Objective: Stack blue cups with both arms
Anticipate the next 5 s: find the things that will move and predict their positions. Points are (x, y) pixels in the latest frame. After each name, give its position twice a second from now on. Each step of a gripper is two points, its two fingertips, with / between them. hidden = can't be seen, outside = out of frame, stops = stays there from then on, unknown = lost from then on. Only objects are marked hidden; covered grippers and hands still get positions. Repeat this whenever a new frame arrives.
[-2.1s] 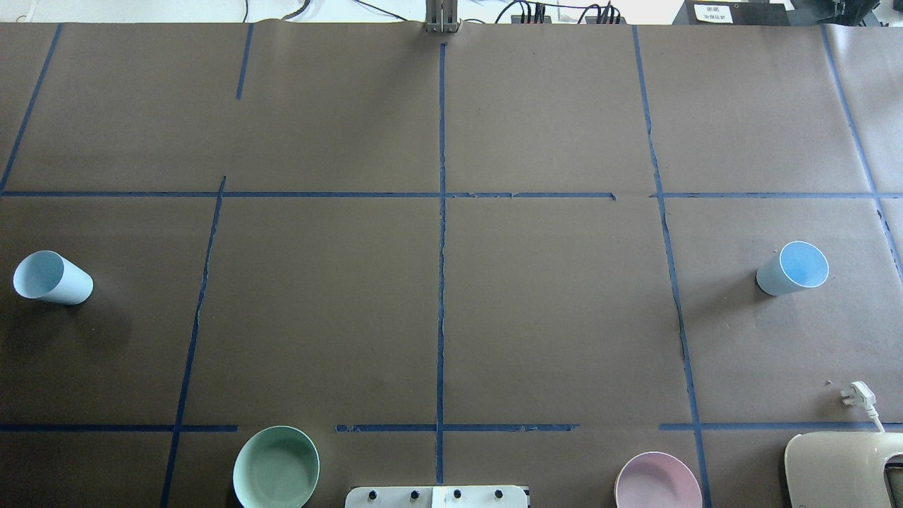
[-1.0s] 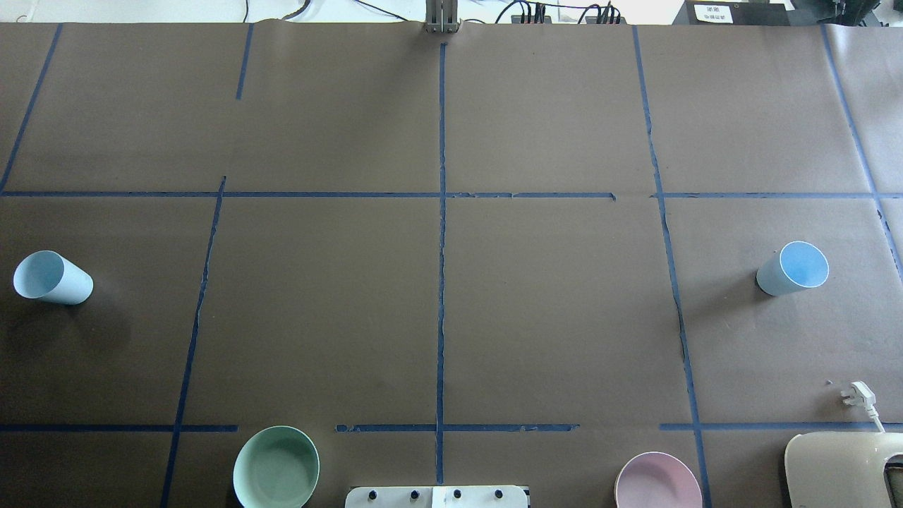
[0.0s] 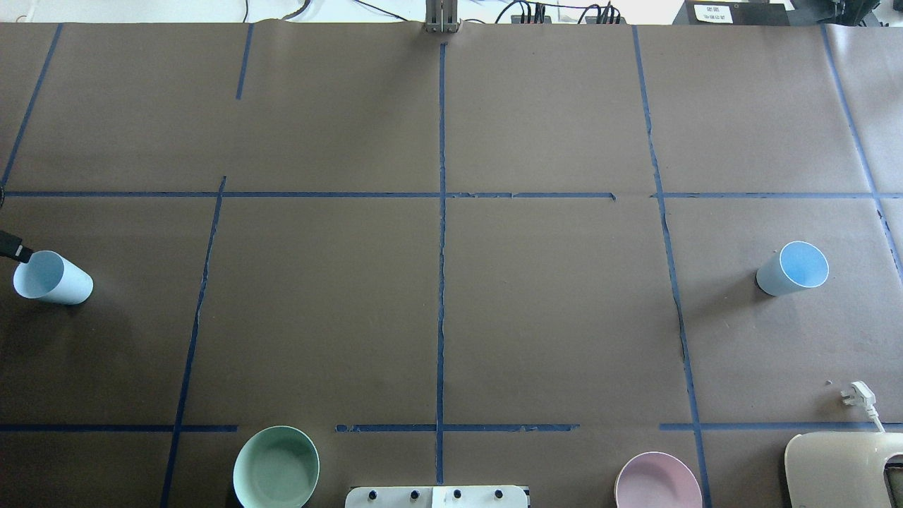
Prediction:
pale blue cup: (52, 278) (52, 278) (53, 280) (77, 270) (149, 241) (288, 226) (418, 248) (447, 260) stops
robot's left gripper: outside/(22, 256) outside/(34, 279) (8, 287)/(44, 294) (49, 280)/(51, 280) (138, 226)/(140, 226) (330, 240)/(332, 240) (423, 255)/(425, 255) (418, 259)/(432, 260) (368, 241)/(420, 243) (191, 209)/(249, 224) outside

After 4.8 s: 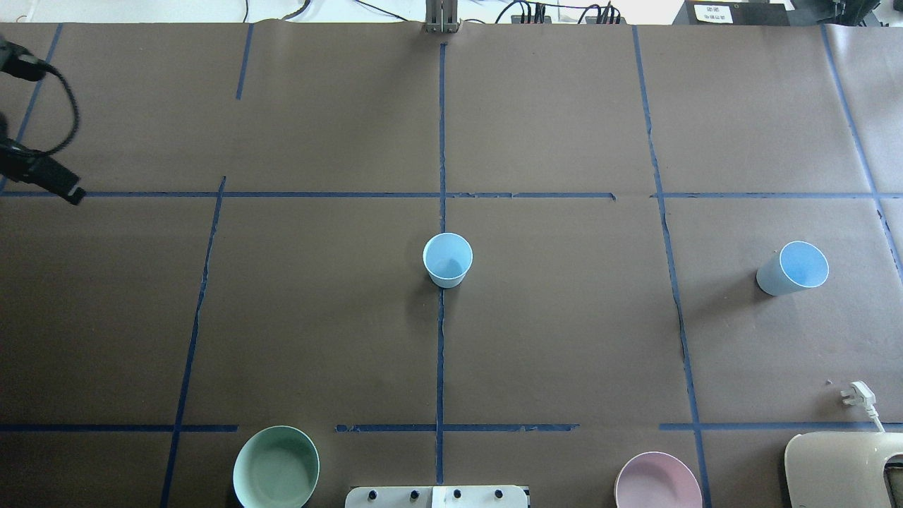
blue cup: (793, 268) (793, 268) (793, 268) (793, 268) (793, 268) (793, 268) (790, 266) (740, 243) (629, 214) (515, 224) (452, 244)
robot's left gripper: (14, 178)/(70, 199) outside outside stops
robot's right gripper: outside outside outside (837, 240)/(884, 235) (803, 252)/(850, 246) (795, 270)/(841, 263) (798, 266)/(810, 264) (768, 238)/(770, 238) (621, 216)/(623, 216) (497, 232)/(500, 232) (468, 250)/(470, 251)

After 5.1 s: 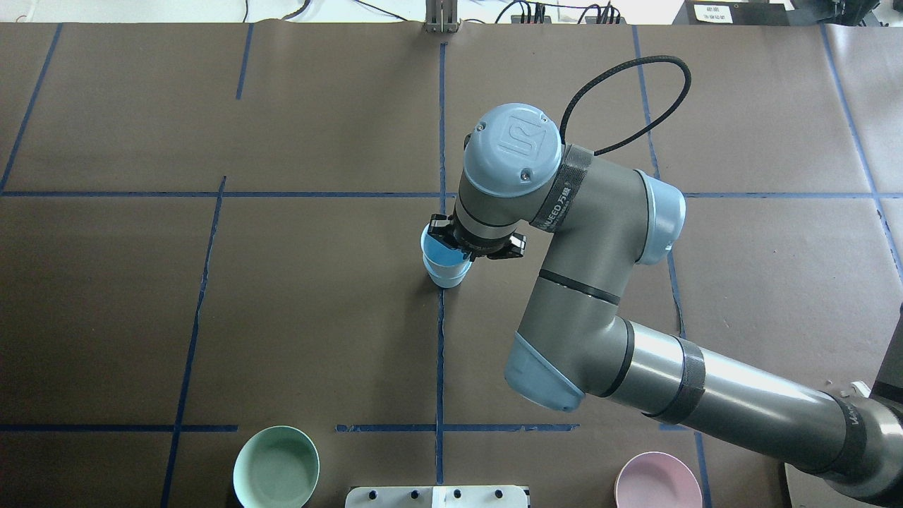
robot's right gripper: (468, 253)/(471, 253) (457, 247)/(484, 253) (520, 195)/(577, 202) (723, 172)/(775, 167) outside outside outside outside outside outside outside

